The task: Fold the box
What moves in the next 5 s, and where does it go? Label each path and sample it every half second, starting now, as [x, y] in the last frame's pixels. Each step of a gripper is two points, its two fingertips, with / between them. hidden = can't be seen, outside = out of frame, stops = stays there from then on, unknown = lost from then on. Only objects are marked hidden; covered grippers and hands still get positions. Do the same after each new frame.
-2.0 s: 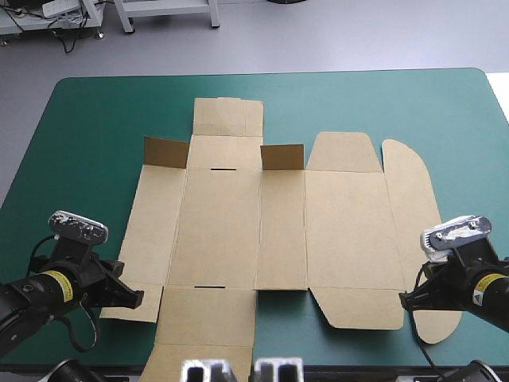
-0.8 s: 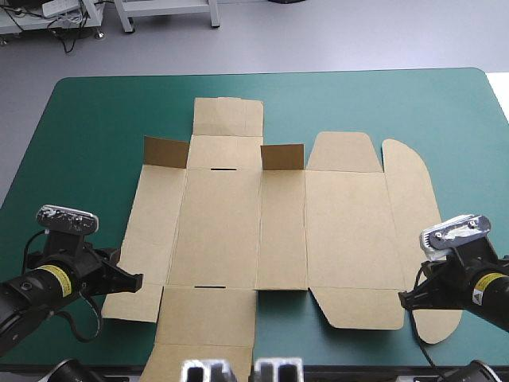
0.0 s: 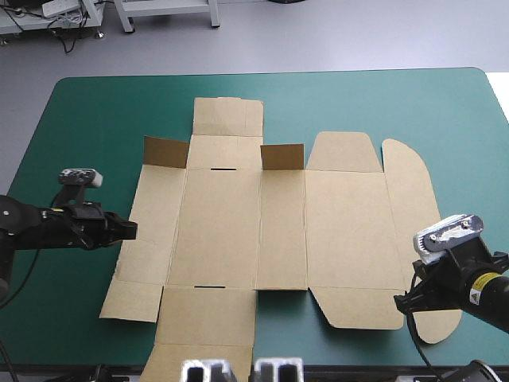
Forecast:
brown cardboard box: [272, 236] [272, 236] [273, 236] [274, 236] [279, 237] [288, 237] [289, 239] [290, 240] [285, 241] [268, 243] [265, 248]
left gripper: [127, 223]/[129, 228] [123, 228]/[123, 232] [133, 237]/[130, 238] [143, 246]/[136, 244] [154, 246]/[147, 244] [170, 223]/[166, 223] [189, 191]/[186, 189] [208, 159]/[206, 155] [222, 137]/[220, 131] [223, 139]/[221, 133] [217, 149]/[215, 142]
right gripper: [414, 267]/[418, 262] [409, 267]/[412, 262] [406, 268]/[409, 264] [402, 270]/[405, 265] [400, 271]/[403, 267] [404, 264]/[407, 260] [416, 242]/[419, 237] [427, 220]/[431, 215] [429, 189]/[433, 184] [405, 138]/[408, 133] [370, 85]/[374, 80]

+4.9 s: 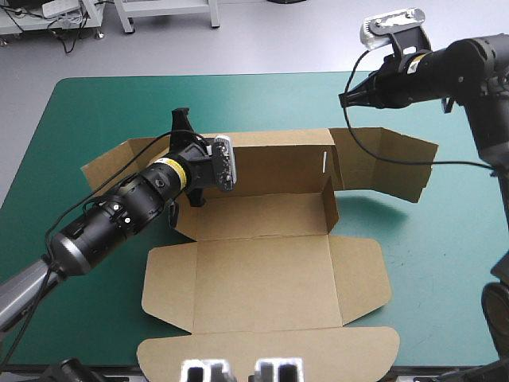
brown cardboard box: [264, 248] [267, 248] [266, 248] [260, 249] [249, 248] [248, 249] [250, 248] [249, 251] stops
left gripper: [216, 149]/[214, 142] [219, 149]/[219, 142] [218, 149]/[219, 142] [216, 148]/[217, 142] [212, 145]/[213, 139] [214, 146]/[215, 139] [217, 148]/[218, 142] [218, 159]/[219, 152] [217, 164]/[218, 158] stops
right gripper: [369, 80]/[372, 76] [377, 108]/[380, 104] [367, 134]/[371, 130] [365, 158]/[369, 155] [354, 184]/[357, 181] [334, 193]/[338, 190] [332, 188]/[335, 185] [332, 194]/[335, 186] [340, 243]/[342, 214] [327, 228]/[336, 209] [315, 214]/[330, 204]

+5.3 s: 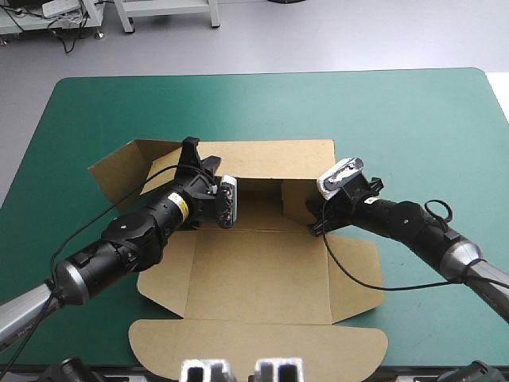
brown cardboard box: [247, 251] [253, 253] [256, 256] [264, 261] [272, 265] [271, 266] [274, 260] [281, 250] [293, 251] [292, 249] [289, 247]
left gripper: [219, 165]/[220, 158] [221, 166]/[222, 160] [237, 168]/[238, 162] [258, 187]/[257, 175] [276, 202]/[273, 186] [209, 167]/[210, 167] [152, 151]/[156, 157] [120, 137]/[123, 142] [109, 134]/[112, 139] [103, 137]/[106, 142] [98, 141]/[101, 145]
right gripper: [307, 205]/[326, 201] [320, 196]/[326, 193] [318, 187]/[324, 184] [317, 187]/[323, 184] [316, 187]/[322, 184] [316, 187]/[323, 184] [326, 186]/[332, 183] [343, 182]/[349, 179] [350, 177]/[357, 175] [347, 157]/[358, 157] [343, 136]/[359, 139]

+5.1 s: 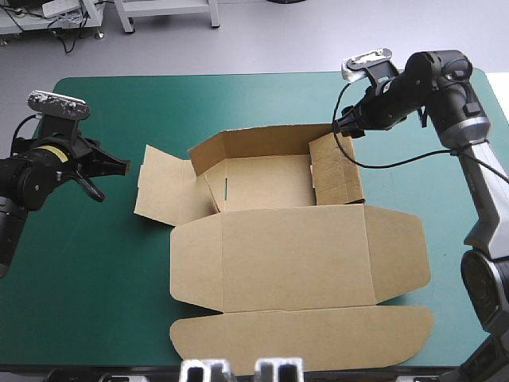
brown cardboard box: [288, 246] [288, 246] [294, 249] [309, 236] [328, 209] [328, 198] [316, 198] [328, 196] [335, 193] [337, 193] [322, 192]
left gripper: [96, 142]/[99, 146] [97, 145]/[100, 149] [101, 149]/[104, 153] [92, 148]/[95, 152] [71, 143]/[74, 147] [81, 147]/[85, 151] [147, 156]/[149, 160] [192, 162]/[193, 166] [213, 159]/[214, 163] [224, 152]/[224, 157] [226, 145]/[226, 150]
right gripper: [342, 131]/[360, 135] [343, 166]/[357, 166] [344, 178]/[352, 177] [361, 166]/[367, 165] [391, 145]/[397, 144] [400, 135]/[406, 134] [396, 132]/[402, 131] [396, 133]/[402, 132] [396, 133]/[402, 132] [384, 131]/[391, 130] [363, 127]/[369, 126]

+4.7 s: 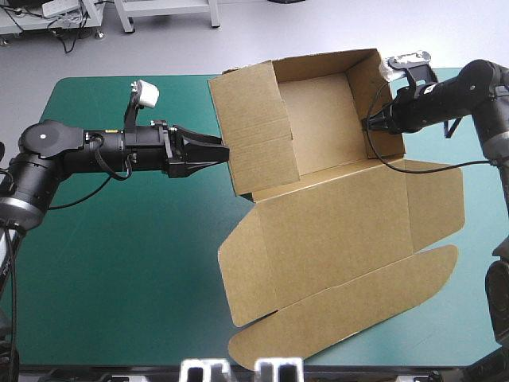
brown cardboard box: [337, 194] [310, 193] [279, 202] [275, 221] [280, 237] [285, 245] [289, 246] [294, 246] [298, 246] [302, 244] [302, 244]
left gripper: [228, 149]/[228, 155] [222, 142]/[220, 146] [207, 137]/[193, 133] [201, 151]/[190, 148] [217, 159]/[209, 159] [225, 166]/[217, 166] [225, 168]/[213, 168] [224, 168]/[206, 168] [218, 164]/[196, 163] [184, 144]/[161, 138] [132, 196]/[118, 192]
right gripper: [378, 130]/[384, 129] [354, 127]/[360, 126] [333, 134]/[340, 133] [334, 152]/[340, 151] [337, 170]/[343, 170] [339, 177]/[345, 177] [336, 171]/[345, 171] [331, 162]/[345, 162] [327, 154]/[344, 154] [328, 151]/[342, 150] [326, 155]/[339, 154]

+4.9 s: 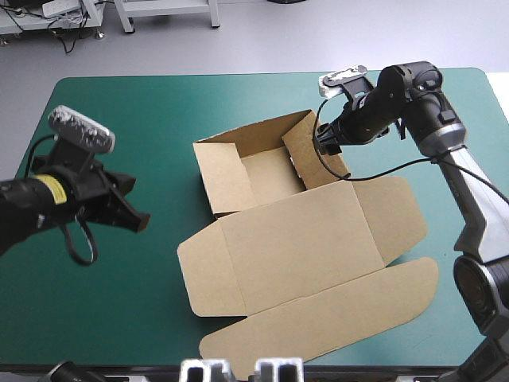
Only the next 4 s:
brown cardboard box: [302, 244] [301, 244] [336, 212] [433, 173] [442, 178] stops
left gripper: [134, 181]/[116, 177] [127, 264]/[129, 268] [127, 264]/[130, 269] [127, 261]/[130, 266] [130, 254]/[133, 259] [130, 254]/[133, 259] [132, 248]/[135, 253] stops
right gripper: [327, 152]/[341, 151] [320, 170]/[329, 168] [368, 143]/[374, 141] [486, 123]/[492, 123] [496, 140]/[504, 142] [507, 110]/[507, 113] [493, 37]/[506, 38] [360, 109]/[375, 103] [387, 233]/[399, 224]

